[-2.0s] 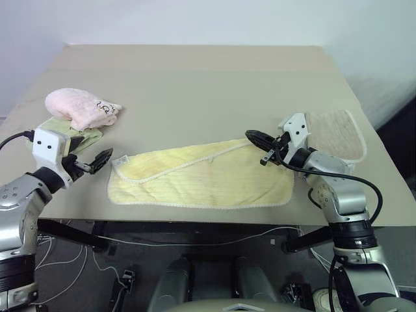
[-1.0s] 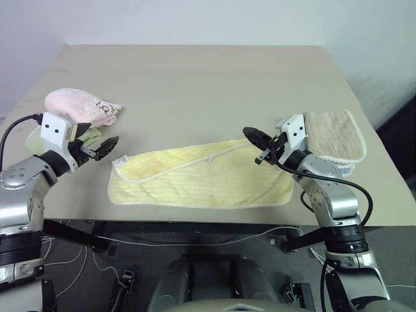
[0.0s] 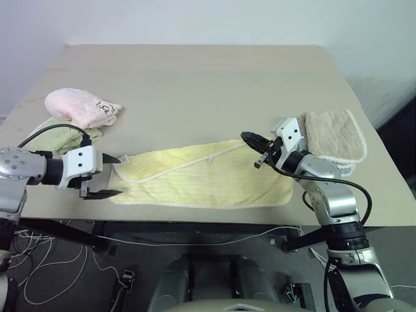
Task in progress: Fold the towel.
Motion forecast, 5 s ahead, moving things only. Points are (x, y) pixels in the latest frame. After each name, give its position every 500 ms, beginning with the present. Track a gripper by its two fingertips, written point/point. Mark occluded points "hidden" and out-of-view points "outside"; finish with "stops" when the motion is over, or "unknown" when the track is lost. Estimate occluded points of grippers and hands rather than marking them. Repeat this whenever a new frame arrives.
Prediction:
yellow towel: (205, 175) (205, 175) (205, 175) (205, 175) (205, 175) (205, 175) (200, 137) (195, 99) (194, 121) (191, 168) (189, 157)
left gripper: (122, 162)/(123, 192) (133, 166)/(131, 189) (132, 174)/(131, 179) (128, 157)/(130, 161) (124, 159)/(126, 162) (122, 161)/(124, 164) (107, 123)/(109, 126) (92, 85)/(94, 88) (91, 122)/(94, 124) (88, 185)/(91, 188) (84, 150)/(86, 152)
right gripper: (242, 133)/(240, 135) (246, 136)/(244, 138) (246, 136)/(244, 138) (260, 132)/(252, 145) (272, 129)/(267, 143) (280, 131)/(278, 140) (294, 99)/(292, 106) (308, 67)/(306, 73) (300, 123)/(298, 127) (287, 187)/(285, 193) (295, 157)/(293, 162)

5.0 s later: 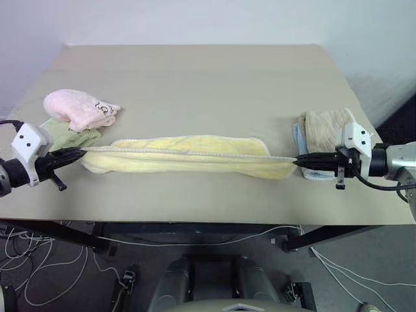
yellow towel: (189, 157) (191, 153) (192, 151) (192, 151) (190, 150) (190, 150) (190, 150) (190, 150) (202, 149) (195, 151) (185, 151)
left gripper: (84, 150)/(86, 152) (99, 143)/(101, 146) (108, 140)/(110, 142) (98, 128)/(111, 146) (101, 130)/(121, 151) (116, 125)/(135, 148) (140, 137)/(154, 162) (149, 145)/(161, 170) (152, 147)/(164, 173) (155, 148)/(168, 173) (160, 150)/(173, 174)
right gripper: (295, 157)/(293, 162) (284, 136)/(282, 141) (276, 134)/(274, 137) (280, 127)/(272, 145) (291, 133)/(273, 151) (261, 159)/(254, 156) (262, 168)/(255, 149) (273, 164)/(270, 155) (288, 155)/(286, 150) (262, 144)/(259, 139) (211, 155)/(208, 153)

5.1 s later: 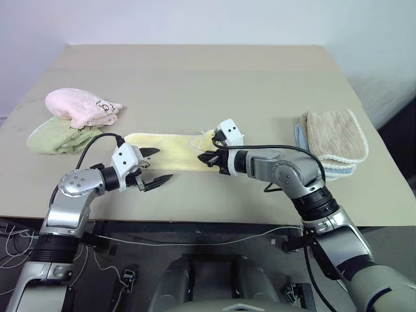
yellow towel: (183, 151) (180, 152) (178, 152) (178, 152) (178, 152) (176, 151) (175, 150) (184, 148) (199, 148) (203, 151) (205, 151)
left gripper: (161, 150)/(174, 174) (142, 147)/(159, 163) (123, 147)/(144, 152) (122, 166)/(138, 159) (125, 162)/(129, 155) (124, 158)/(127, 152) (124, 154)/(125, 148) (157, 145)/(159, 142) (202, 145)/(205, 146) (217, 151)/(224, 159) (211, 144)/(222, 155)
right gripper: (200, 159)/(197, 157) (210, 146)/(205, 148) (218, 135)/(213, 140) (209, 146)/(206, 148) (214, 127)/(212, 129) (217, 132)/(214, 134) (220, 137)/(217, 139) (227, 138)/(225, 140) (233, 136)/(231, 138) (236, 136)/(234, 138) (233, 134)/(230, 136)

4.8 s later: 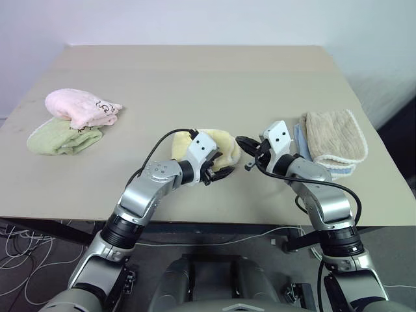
yellow towel: (205, 151) (205, 151) (203, 154) (202, 154) (203, 153) (194, 154) (190, 155) (197, 145) (299, 107) (344, 118) (343, 123)
left gripper: (222, 153)/(235, 168) (194, 130)/(202, 137) (193, 147)/(196, 150) (167, 139)/(170, 141) (150, 152)/(152, 154) (146, 151)/(148, 153) (146, 154)/(148, 156) (147, 153)/(150, 155) (160, 155)/(163, 157) (171, 157)/(174, 158) (171, 156)/(173, 158)
right gripper: (238, 136)/(235, 138) (225, 130)/(222, 132) (211, 149)/(209, 151) (228, 145)/(223, 150) (233, 154)/(228, 147) (220, 154)/(214, 147) (200, 157)/(196, 154) (208, 149)/(204, 145) (302, 112)/(301, 107) (346, 132)/(347, 127) (334, 138)/(329, 135)

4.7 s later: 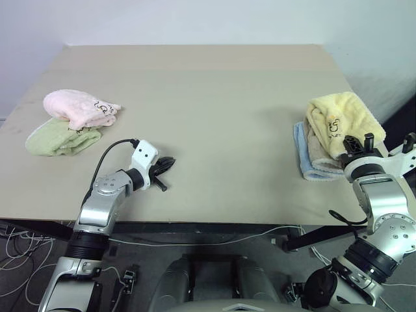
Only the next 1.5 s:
left gripper: (173, 157)/(176, 159) (169, 155)/(172, 157) (166, 153)/(169, 155) (159, 152)/(161, 154)
right gripper: (346, 142)/(346, 136) (326, 136)/(317, 134) (306, 130)/(287, 132) (276, 129)/(251, 137)

